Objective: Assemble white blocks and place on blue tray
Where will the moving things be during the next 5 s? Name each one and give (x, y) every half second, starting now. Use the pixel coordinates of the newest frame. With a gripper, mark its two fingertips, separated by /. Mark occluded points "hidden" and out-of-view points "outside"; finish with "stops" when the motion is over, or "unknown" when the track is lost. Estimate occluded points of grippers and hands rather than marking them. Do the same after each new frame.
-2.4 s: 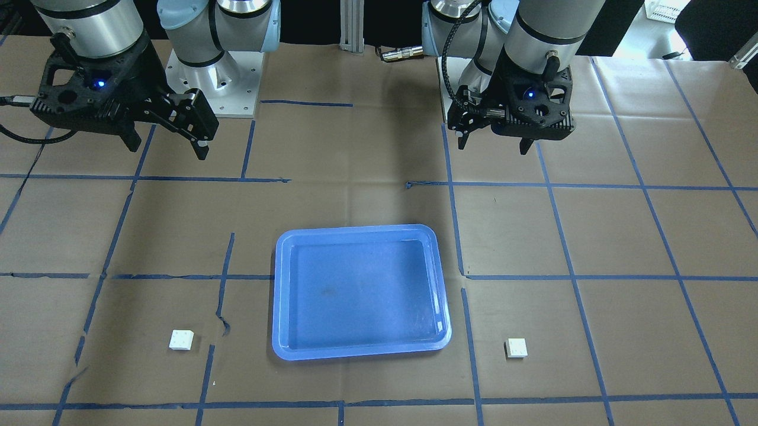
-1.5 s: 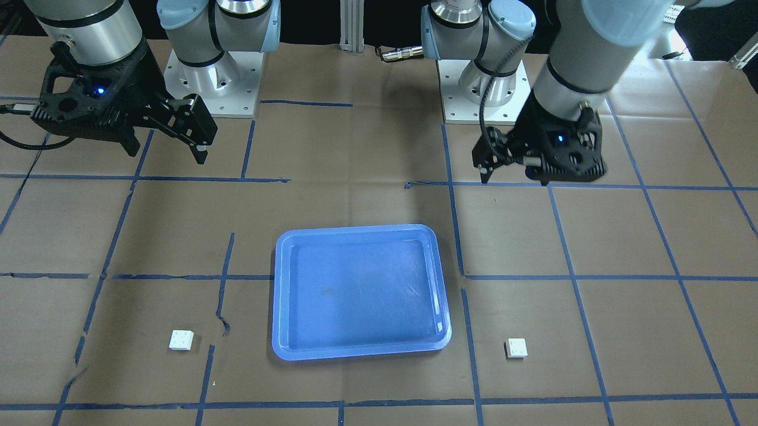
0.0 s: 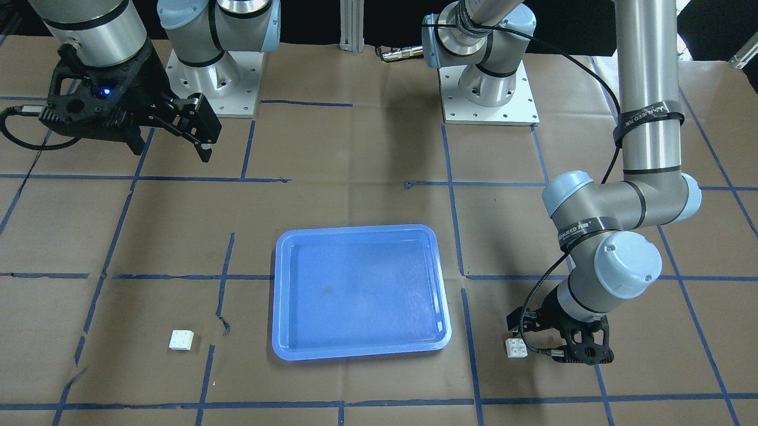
white block: (515, 348) (520, 349) (525, 350) (508, 340) (443, 308) (378, 276) (371, 278) (368, 282) stops
white block: (181, 340) (181, 340) (181, 340) (181, 340) (181, 340) (181, 340) (181, 340) (181, 340) (182, 338) (177, 334) (167, 330)
robot's left gripper: (557, 335)/(514, 334) (551, 344)/(508, 343) (536, 349)/(515, 348) (521, 346)/(504, 345) (414, 301)/(400, 291) (374, 280)/(369, 265) (367, 291)/(364, 276) (370, 293)/(367, 276) (390, 284)/(380, 243) (469, 203)/(436, 165) (519, 162)/(465, 144)
robot's right gripper: (205, 158)/(143, 151) (201, 153)/(135, 162) (175, 160)/(119, 196) (145, 201)/(116, 253) (124, 253)/(107, 306) (140, 295)/(124, 346) (171, 308)/(156, 355) (182, 307)/(169, 352) (186, 312)/(175, 350) (182, 327)/(177, 344) (166, 324)/(159, 342)

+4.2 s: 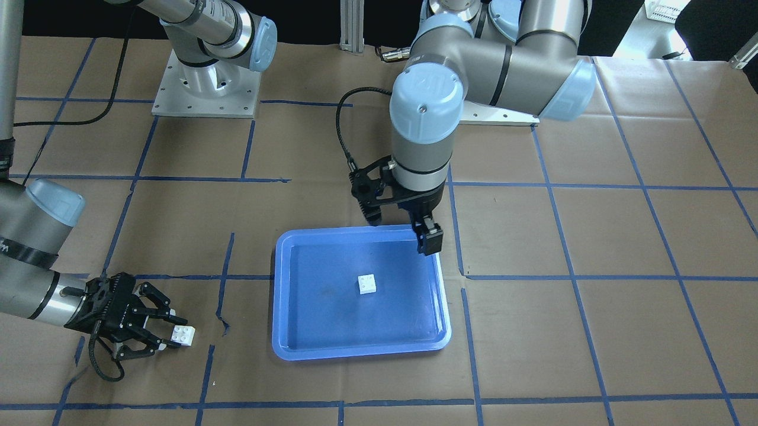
white block: (182, 336) (172, 333) (162, 329) (249, 286) (300, 276) (328, 285) (342, 288) (347, 286) stops
robot's left gripper: (419, 254)/(402, 213) (495, 178)/(452, 147) (527, 158)/(471, 146) (530, 153)/(473, 149) (533, 153)/(476, 150) stops
robot's right gripper: (185, 316)/(175, 349) (177, 329)/(171, 347) (174, 306)/(168, 325) (253, 267)/(253, 284) (313, 264)/(312, 281) (336, 278)/(334, 294) (341, 281)/(339, 297) (348, 278)/(347, 294) stops

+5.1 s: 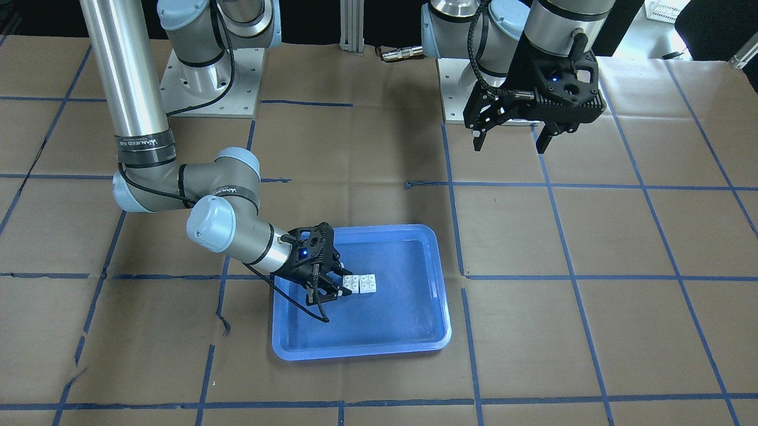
robot's right gripper: (349, 277)/(348, 292) (353, 274)/(352, 290) (353, 275)/(353, 290) (354, 275)/(353, 291) (354, 275)/(353, 290) (353, 273)/(352, 292) (353, 272)/(349, 300) (331, 276)/(312, 319) (279, 260)/(243, 299) (231, 220)/(179, 247) (201, 193)/(138, 200)

